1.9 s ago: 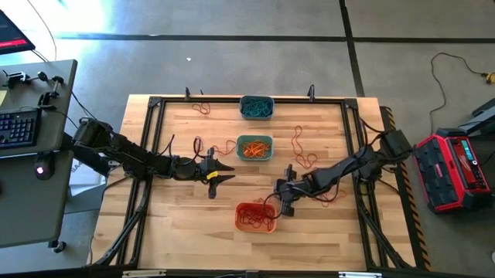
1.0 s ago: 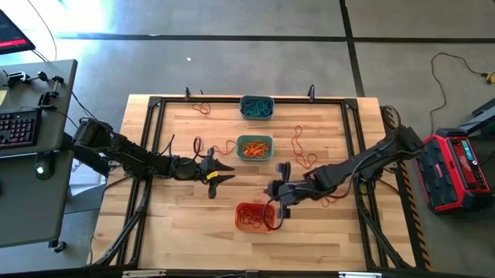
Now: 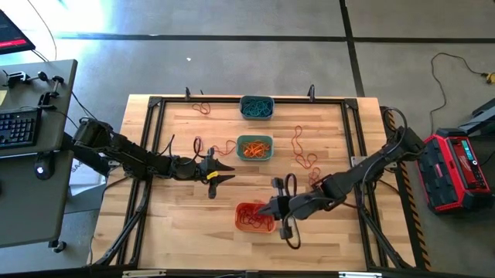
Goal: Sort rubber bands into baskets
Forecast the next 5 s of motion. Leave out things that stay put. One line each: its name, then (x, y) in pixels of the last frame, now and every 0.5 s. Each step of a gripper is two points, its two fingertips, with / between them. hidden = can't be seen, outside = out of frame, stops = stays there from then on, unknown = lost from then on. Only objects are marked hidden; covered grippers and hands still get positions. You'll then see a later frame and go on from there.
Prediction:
robot's right gripper: (259, 212)/(259, 212) (256, 211)/(256, 211) (254, 211)/(254, 211) (254, 206)/(254, 206) (256, 215)/(256, 213) (264, 206)/(263, 198) (284, 164)/(288, 158) (294, 142)/(300, 139) (293, 140)/(299, 137) (291, 142)/(297, 139) (294, 142)/(294, 142)

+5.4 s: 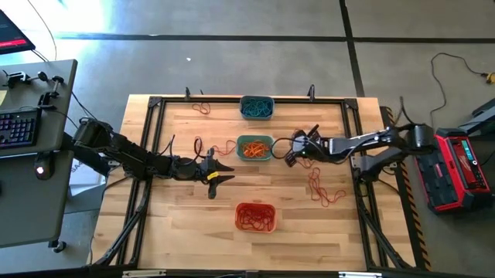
red rubber band: (297, 141) (297, 141) (297, 141) (295, 142) (284, 161) (270, 185) (261, 202) (257, 210) (254, 218) stops
robot's right gripper: (290, 144)/(290, 144) (290, 148)/(293, 145) (290, 145)/(292, 143) (288, 146)/(288, 146) (281, 157)/(281, 157) (272, 171)/(272, 171) (258, 208)/(258, 208) (262, 214)/(262, 214) (260, 218)/(259, 213) (274, 194)/(274, 191) (288, 177)/(289, 176)

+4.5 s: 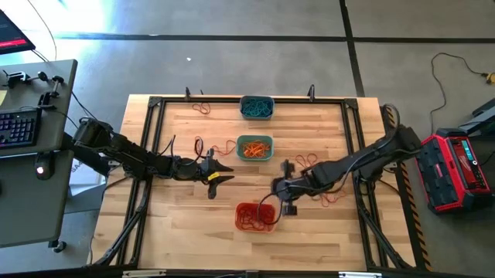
red rubber band: (306, 161) hidden hidden hidden hidden hidden (284, 194) (278, 206) (263, 217) (260, 217) (257, 218)
robot's left gripper: (234, 172)/(234, 177) (234, 172)/(234, 177) (234, 172)/(234, 177) (234, 172)/(234, 177) (234, 171)/(234, 177) (234, 171)/(234, 177) (234, 171)/(234, 177) (234, 171)/(234, 177) (234, 171)/(234, 177) (234, 171)/(234, 176) (230, 152)/(232, 155)
robot's right gripper: (274, 194)/(274, 191) (288, 177)/(289, 176) (307, 168)/(308, 167) (305, 167)/(311, 162) (304, 169)/(304, 168) (294, 181)/(294, 181) (283, 196)/(283, 196) (278, 206)/(278, 206) (261, 217)/(261, 217) (258, 217)/(258, 217) (259, 218)/(258, 210)

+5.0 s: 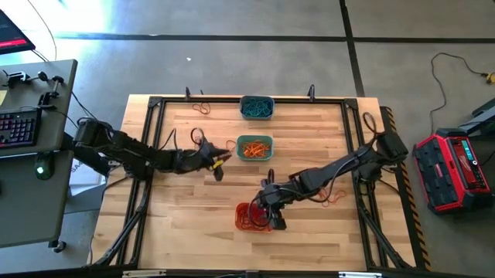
red rubber band: (201, 108) (201, 108) hidden hidden hidden hidden hidden (224, 115) (234, 143) (246, 183) (256, 213)
robot's left gripper: (230, 152)/(232, 155) (219, 133)/(219, 134) (204, 120)/(204, 120) (199, 114)/(201, 117) (204, 112)/(207, 115) (204, 110)/(207, 113) (206, 113)/(207, 113) (210, 117)/(210, 117) (232, 149)/(232, 149) (246, 182)/(246, 182) (256, 219)/(256, 219)
robot's right gripper: (259, 218)/(258, 210) (266, 192)/(266, 191) (272, 186)/(272, 186) (274, 183)/(274, 183) (275, 183)/(275, 183) stops

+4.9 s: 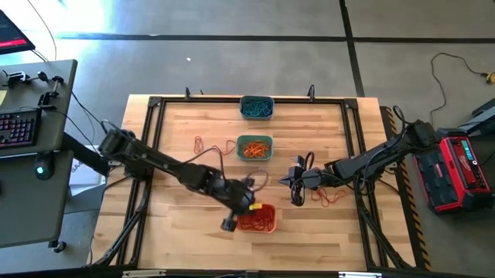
red rubber band: hidden hidden (315, 178) hidden hidden hidden hidden hidden (292, 188) (287, 194) (287, 186)
red rubber band: (316, 189) (316, 189) (316, 189) (316, 189) hidden hidden (316, 189) (307, 190) (298, 190) (288, 197) (283, 203)
robot's right gripper: (278, 181)/(278, 181) (279, 182)/(279, 182) (280, 187)/(280, 187) (290, 190)/(291, 184) (313, 180)/(317, 174) (315, 175)/(320, 170) (316, 175)/(317, 173) (307, 175)/(307, 175) (296, 181)/(296, 181) (287, 193)/(287, 193) (283, 186)/(283, 186)

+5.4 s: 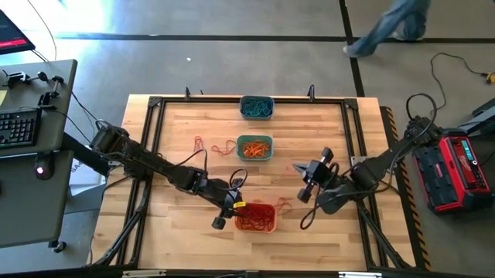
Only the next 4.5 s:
red rubber band: (292, 168) (275, 197) (265, 205) (259, 211) (258, 215) stops
robot's left gripper: (249, 210)/(246, 217) (248, 210)/(247, 214) (242, 200)/(241, 203) (238, 186)/(237, 188) (237, 177)/(237, 179) (234, 172)/(235, 174) (231, 169)/(232, 171) (226, 156)/(227, 158) (222, 150)/(224, 156) (222, 150)/(224, 155)
robot's right gripper: (294, 165)/(294, 165) (278, 191)/(278, 191) (265, 204)/(265, 204) (260, 206)/(260, 206) (257, 212)/(256, 211) (268, 202)/(268, 202) (271, 205)/(271, 205) (274, 215)/(274, 215) (276, 214)/(276, 214) (282, 214)/(282, 214)

